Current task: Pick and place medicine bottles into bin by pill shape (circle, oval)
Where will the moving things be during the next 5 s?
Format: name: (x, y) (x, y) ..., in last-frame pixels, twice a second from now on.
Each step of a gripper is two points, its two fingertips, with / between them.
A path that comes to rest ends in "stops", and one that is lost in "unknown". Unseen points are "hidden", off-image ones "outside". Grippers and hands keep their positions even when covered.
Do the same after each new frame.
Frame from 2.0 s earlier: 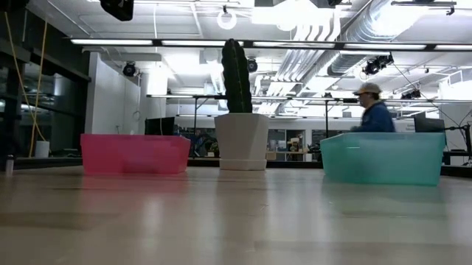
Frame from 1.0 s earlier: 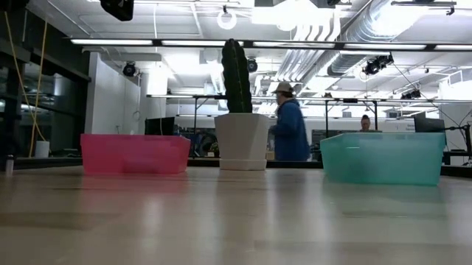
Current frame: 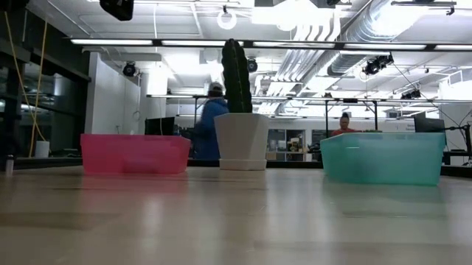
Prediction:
clear medicine bottle: hidden hidden hidden hidden hidden hidden hidden hidden (200, 75) (299, 78) (358, 101)
robot's left gripper: outside outside outside outside outside outside outside (32, 78)/outside (218, 50)/(213, 49) (288, 74)/(293, 73) (352, 89)/(361, 89)

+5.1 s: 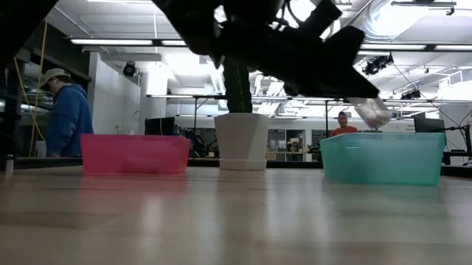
clear medicine bottle: (367, 107) (359, 134) (355, 138) (396, 173) stops
robot's left gripper: (359, 92)/(368, 92) (352, 116)/(361, 118) (350, 115)/(362, 118) (320, 80)/(331, 80) (234, 32)/(237, 22) (170, 1)/outside (148, 31)/(146, 22) (132, 46)/(132, 45) (130, 55)/(130, 55) stops
robot's right gripper: outside outside outside outside outside outside outside (304, 18)/(314, 25) (349, 36)/(351, 43) (340, 44)/(340, 44) (365, 42)/(365, 42)

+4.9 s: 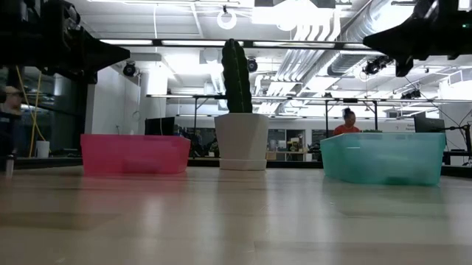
robot's left gripper: (130, 55)/(130, 55) (130, 58)/(130, 58) (126, 72)/(126, 72) (128, 74)/(128, 74) (126, 57)/(125, 57) stops
robot's right gripper: (361, 42)/(361, 42) (363, 57)/(363, 57) (365, 68)/(365, 68) stops

